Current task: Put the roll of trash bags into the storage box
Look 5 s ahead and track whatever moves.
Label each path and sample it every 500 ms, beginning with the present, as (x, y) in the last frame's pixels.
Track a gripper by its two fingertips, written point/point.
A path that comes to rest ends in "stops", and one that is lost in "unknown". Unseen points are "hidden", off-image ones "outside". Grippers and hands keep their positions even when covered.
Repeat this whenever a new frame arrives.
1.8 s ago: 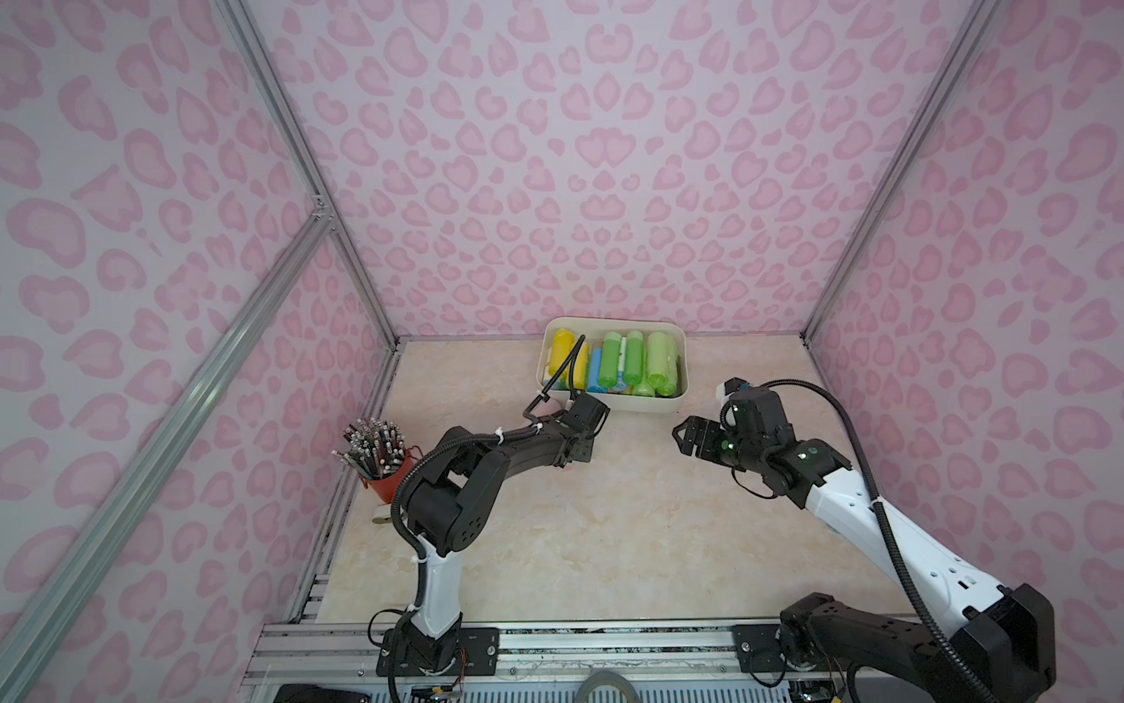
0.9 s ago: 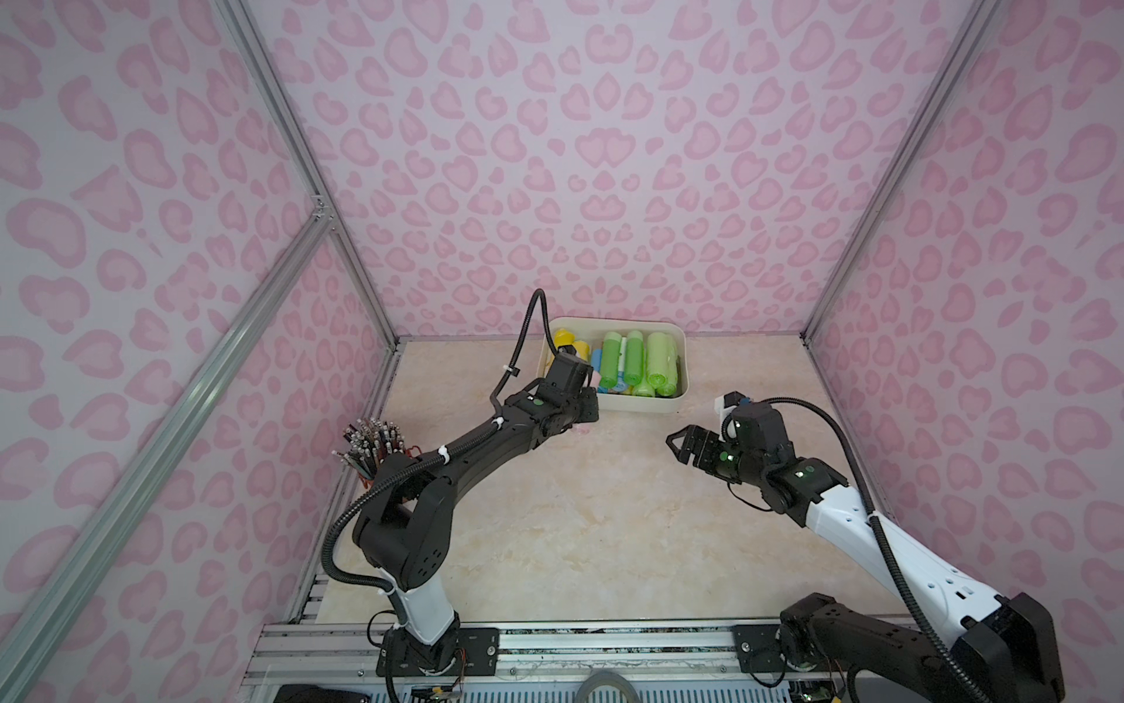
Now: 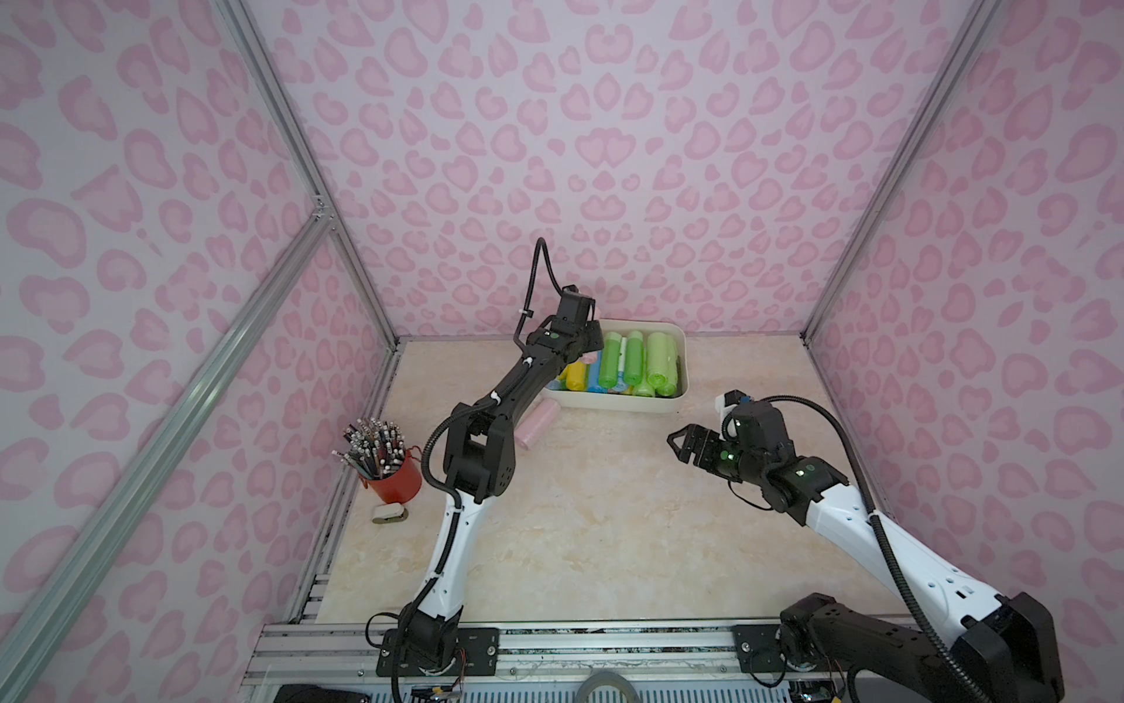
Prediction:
left gripper: (581, 332)/(601, 337) (583, 343)/(606, 346) (581, 339)/(606, 342) (560, 356)/(586, 363) (530, 408)/(553, 419) (528, 427)/(550, 439) (534, 427)/(556, 437) (538, 428)/(559, 435) (540, 433)/(559, 440) (548, 430)/(566, 437) (551, 419)/(569, 426)

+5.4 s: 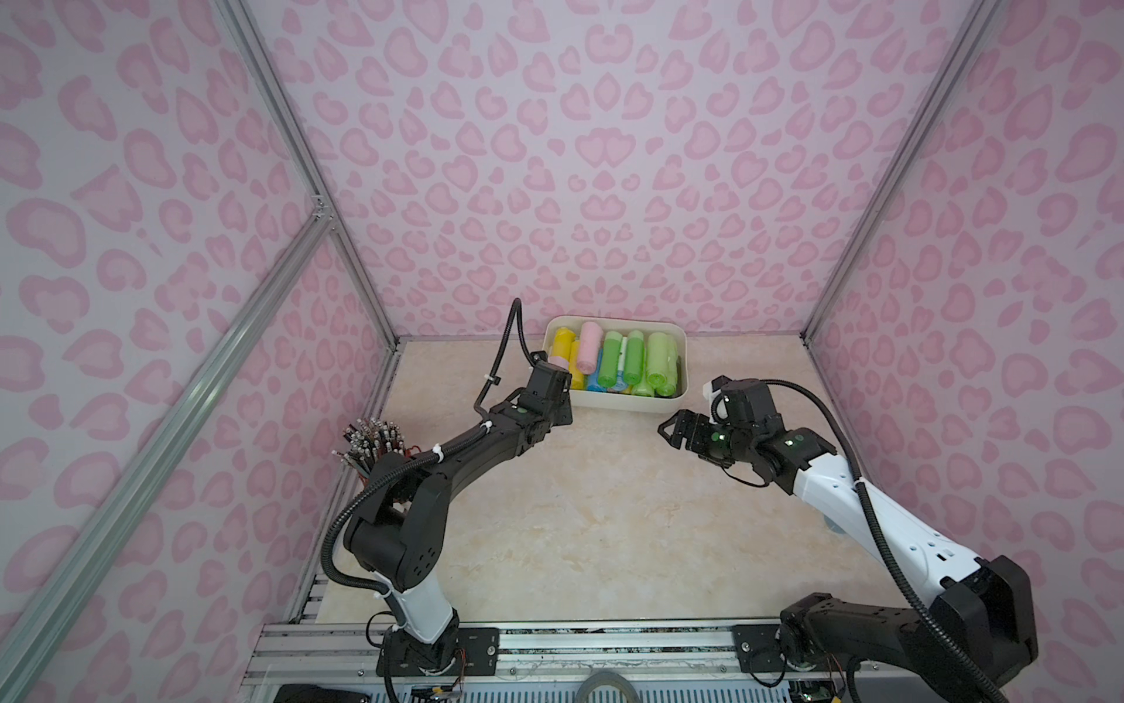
pink trash bag roll: (553, 376) (549, 337) hidden hidden hidden (569, 343) stops
red cup of pens: (386, 467) (386, 467) (386, 467) (386, 467) (386, 467) (386, 467) (386, 467) (379, 465) (362, 471) stops
left gripper: (550, 394)/(569, 401) (545, 356)/(564, 364) (553, 340)/(572, 346) (560, 336)/(580, 341) (561, 342)/(584, 347) (558, 341)/(583, 345) (528, 347)/(549, 359) (456, 373)/(476, 400) (427, 394)/(453, 420) (450, 401)/(469, 429) (460, 401)/(476, 431)
right gripper: (657, 429)/(671, 446) (662, 429)/(676, 450) (669, 432)/(681, 453) (677, 436)/(686, 456) (681, 438)/(690, 458) (685, 438)/(693, 459) (704, 428)/(706, 452) (743, 419)/(734, 446) (760, 434)/(750, 459) (767, 436)/(759, 460) (767, 431)/(760, 457)

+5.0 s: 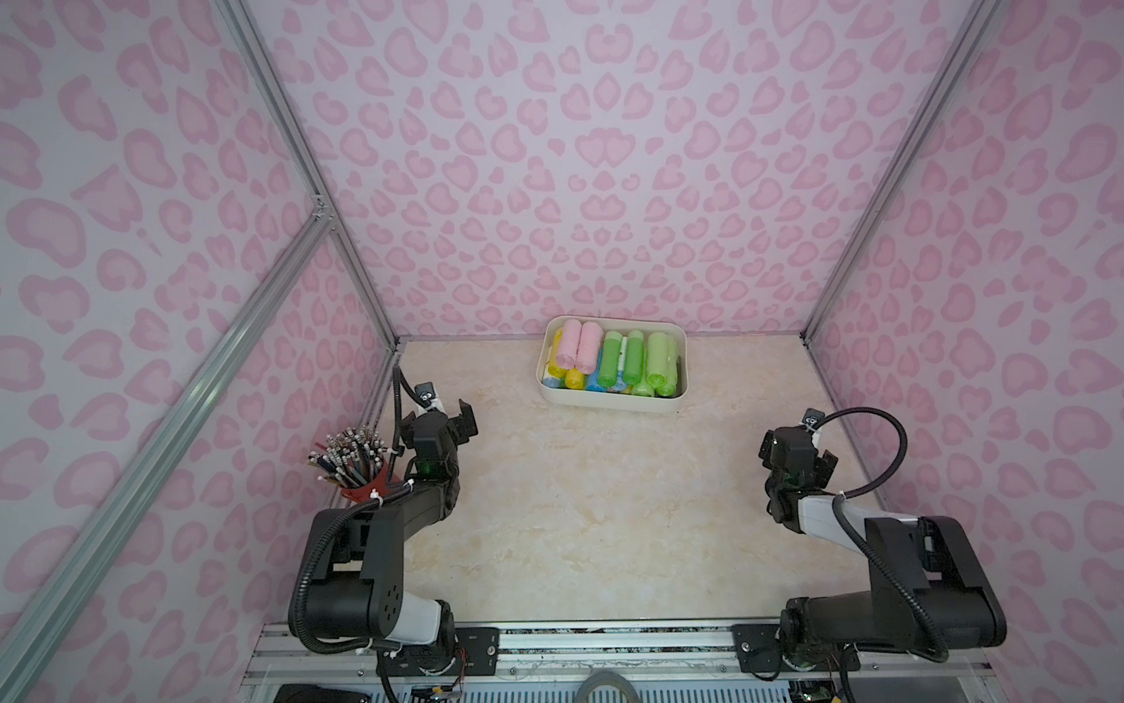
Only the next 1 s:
left gripper: (460, 401)/(476, 431) (464, 409)/(476, 443) (471, 422)/(483, 455)

